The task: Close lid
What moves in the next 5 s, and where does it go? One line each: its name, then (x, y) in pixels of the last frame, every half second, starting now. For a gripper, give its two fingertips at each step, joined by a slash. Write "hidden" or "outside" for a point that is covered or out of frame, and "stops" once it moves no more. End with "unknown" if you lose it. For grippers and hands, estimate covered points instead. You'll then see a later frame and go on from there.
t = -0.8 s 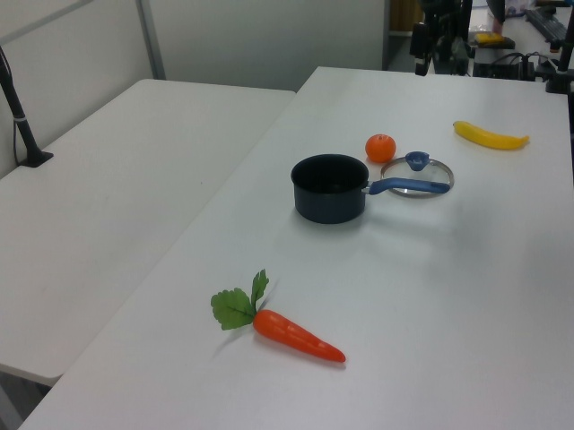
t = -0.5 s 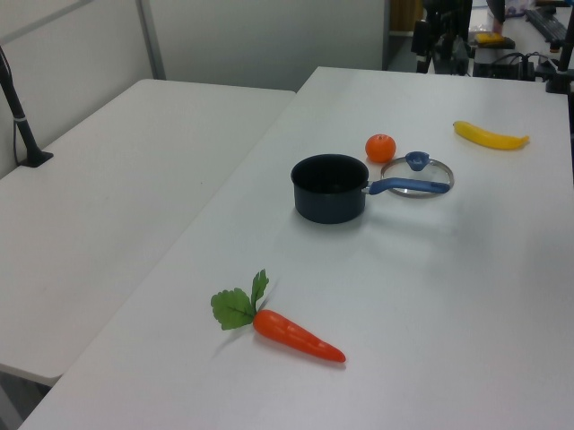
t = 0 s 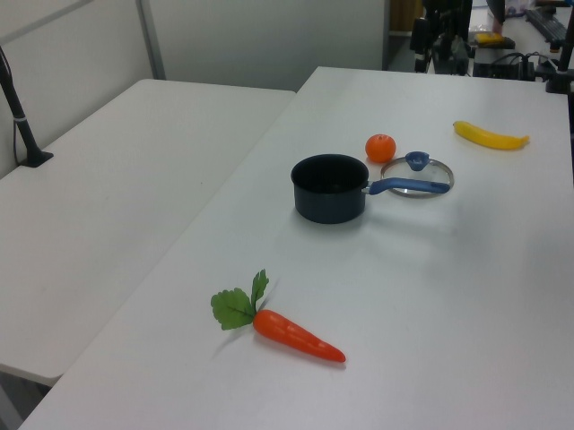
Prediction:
glass lid with blue knob: (417, 175) (417, 175) (417, 175) (417, 175) (417, 175) (417, 175) (417, 175) (417, 175) (419, 175) (422, 173) (422, 160)
gripper: (443, 60)/(421, 71) (448, 56)/(424, 67) (455, 76)/(433, 88) (445, 104)/(422, 113) (454, 116)/(419, 120) (447, 146)/(411, 151) (440, 151)/(406, 155) (437, 156)/(403, 159) (435, 160)/(407, 163) (432, 162)/(410, 164) (432, 152)/(410, 153)

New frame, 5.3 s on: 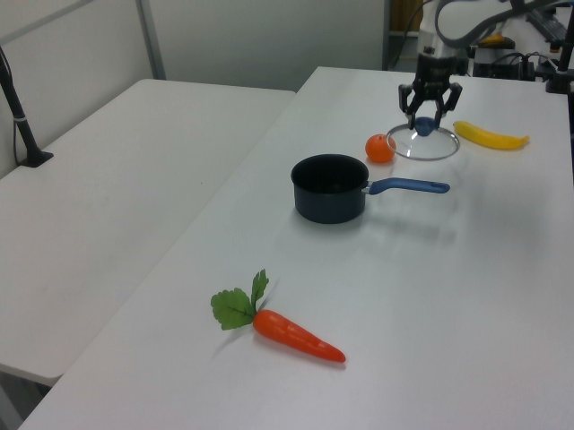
glass lid with blue knob: (423, 141) (403, 125) (373, 153) (352, 155) (337, 164) (332, 163) (330, 165) (330, 168) (333, 171) stops
gripper: (434, 128)/(412, 129) (415, 112)/(392, 113) (384, 139)/(360, 141) (365, 141)/(340, 142) (350, 151)/(326, 150) (345, 151)/(321, 149) (344, 152)/(320, 151) (344, 155)/(320, 153) (346, 159)/(320, 158) (353, 159)/(315, 157) (370, 125)/(337, 128)

